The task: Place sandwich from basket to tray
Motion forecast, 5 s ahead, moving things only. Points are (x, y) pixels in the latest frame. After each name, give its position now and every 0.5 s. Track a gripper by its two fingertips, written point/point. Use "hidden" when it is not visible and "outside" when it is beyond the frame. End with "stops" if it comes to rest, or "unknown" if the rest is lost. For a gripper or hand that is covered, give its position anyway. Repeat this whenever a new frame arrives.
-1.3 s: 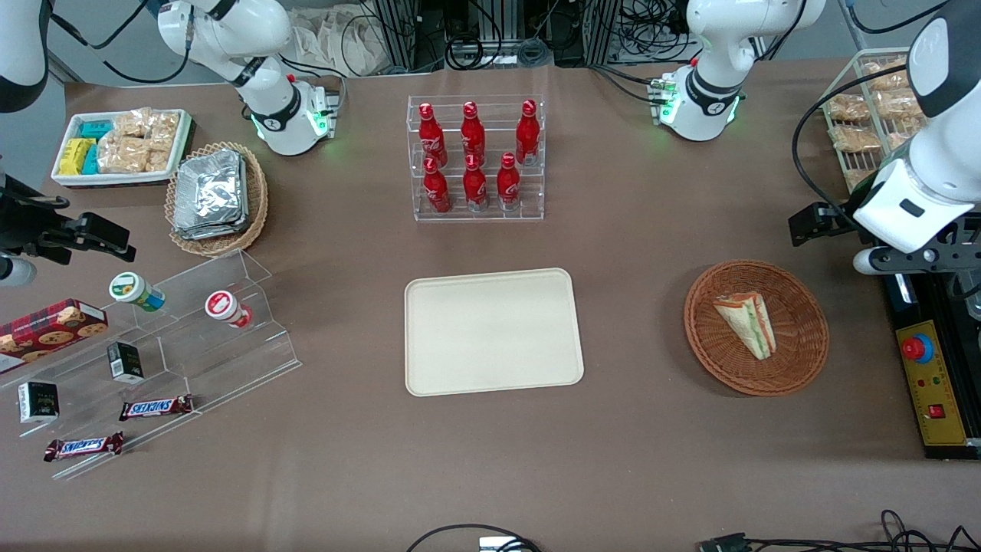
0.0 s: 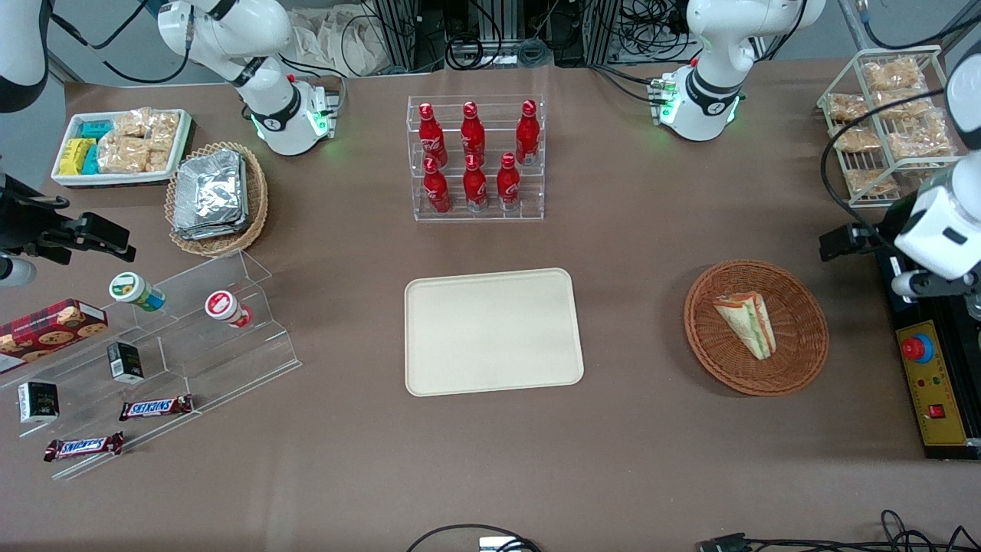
wrapped triangular sandwich: (746, 324) (746, 324) (746, 324) (747, 323) (748, 322) (749, 321) (754, 313) (691, 303) (623, 302) hidden (564, 327)
gripper: (824, 255)/(885, 250) (802, 290)/(851, 274) (773, 324)/(813, 302) (747, 329)/(780, 307) (734, 325)/(765, 304) (736, 320)/(750, 311) (742, 305)/(753, 302) (682, 292)/(692, 292) (607, 292)/(616, 293) (570, 316)/(578, 316) (559, 324)/(567, 324)

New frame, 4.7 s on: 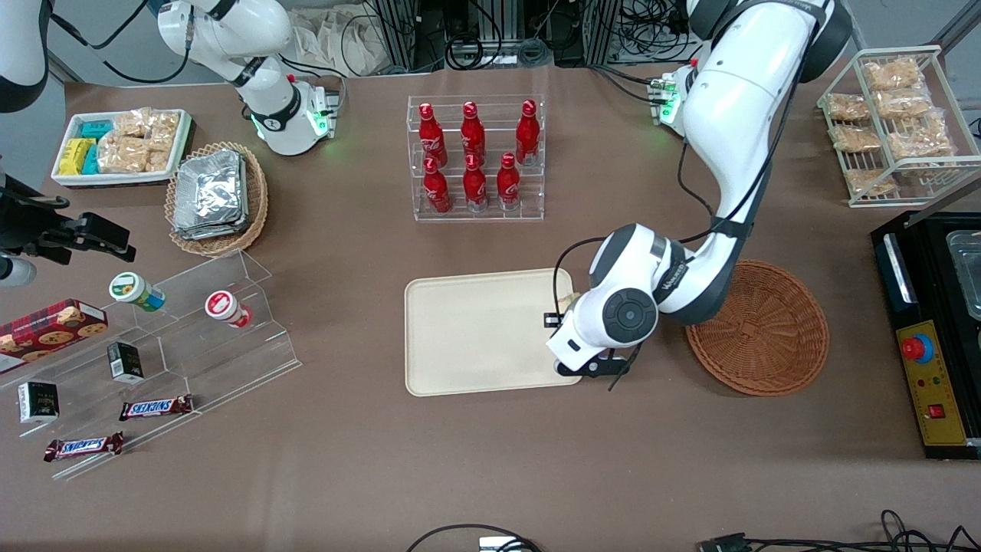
gripper: (565, 322)/(573, 322) (557, 322)/(564, 322) (548, 322)/(567, 322) (545, 325)/(587, 324) (645, 304)/(697, 301) (778, 266)/(842, 265) (788, 246)/(854, 244) (777, 242)/(841, 241) (784, 239)/(847, 236) (813, 238)/(876, 234) (814, 237)/(877, 233)

